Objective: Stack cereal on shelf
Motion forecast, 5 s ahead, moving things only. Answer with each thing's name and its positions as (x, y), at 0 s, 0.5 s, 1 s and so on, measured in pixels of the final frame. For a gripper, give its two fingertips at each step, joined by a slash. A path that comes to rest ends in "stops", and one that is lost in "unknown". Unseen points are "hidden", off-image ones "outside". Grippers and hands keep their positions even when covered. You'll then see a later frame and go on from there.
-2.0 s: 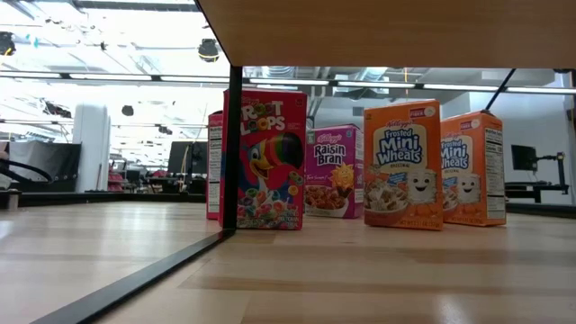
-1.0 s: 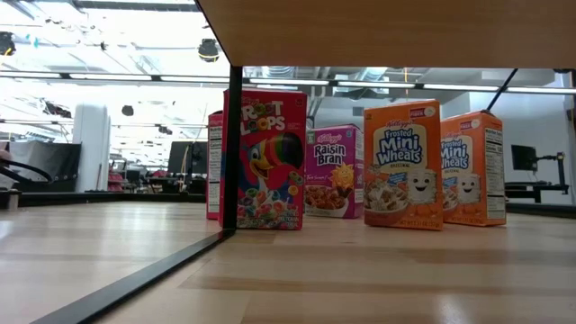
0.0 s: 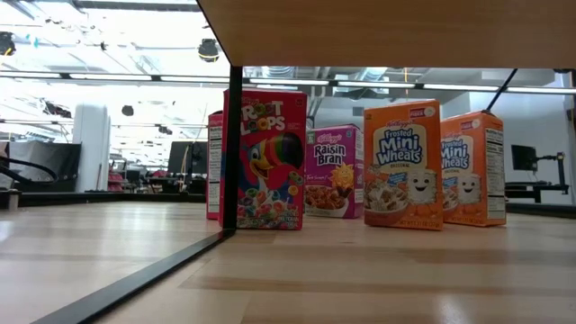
robot's right gripper: outside outside outside outside outside/(368, 10) (328, 88)/(336, 98) (327, 125)/(335, 132) (330, 136)/(337, 140) (331, 132)/(339, 141) (325, 140)/(337, 149) (324, 152)/(335, 158)

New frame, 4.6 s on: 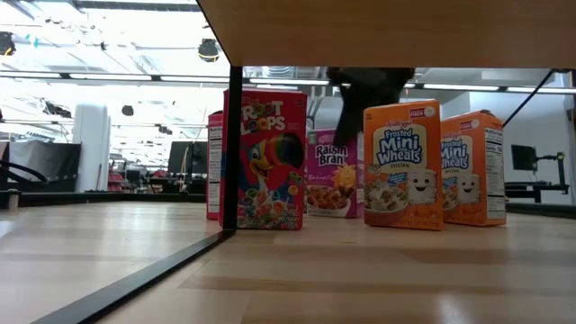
robot's right gripper: (328, 150)/(340, 157) (322, 148)/(333, 155) (325, 146)/(334, 151) (328, 138)/(333, 142) (347, 16)/(347, 30) outside outside outside outside outside outside

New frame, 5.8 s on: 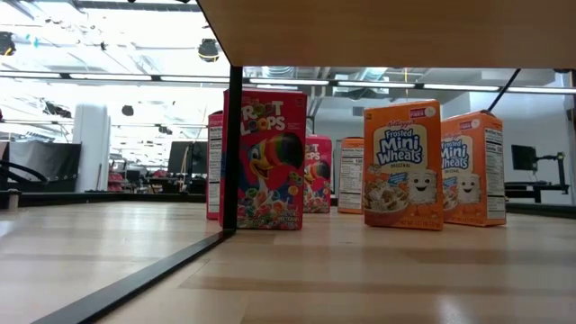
robot's left gripper: (189, 1)/outside (189, 1)/outside (189, 2)/outside (189, 1)/outside (189, 1)/outside outside outside outside stops
robot's right gripper: outside outside outside outside outside outside outside outside outside outside (452, 57)/(460, 67)

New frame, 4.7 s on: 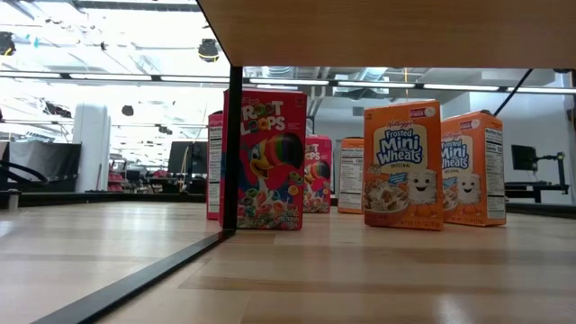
orange Mini Wheats cereal box: (470, 168) (470, 168) (470, 168) (462, 125) (456, 91) hidden hidden hidden hidden hidden hidden
robot's right gripper: outside (450, 96)/(463, 105) (452, 138)/(463, 141) (452, 132)/(457, 135) (446, 42)/(450, 55) outside outside outside outside outside outside

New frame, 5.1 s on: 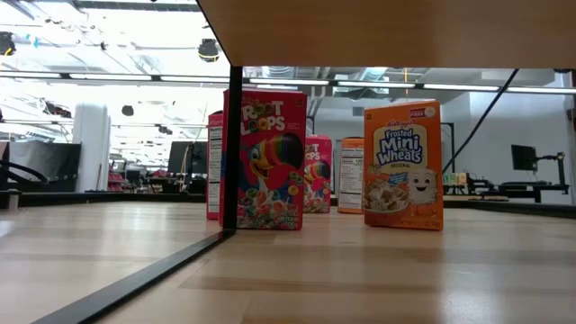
orange Mini Wheats cereal box: (403, 166) (403, 166) (403, 166) (403, 166) (403, 166) (403, 166) (403, 166) (404, 165) (408, 157) (418, 103) (428, 40)
robot's left gripper: outside outside outside outside outside outside outside (202, 5)/outside (200, 7)/outside stops
robot's right gripper: outside outside outside outside outside (441, 14)/(425, 43) (409, 74)/(399, 94) (402, 119)/(395, 131) (403, 122)/(398, 131) (411, 67)/(407, 78) outside

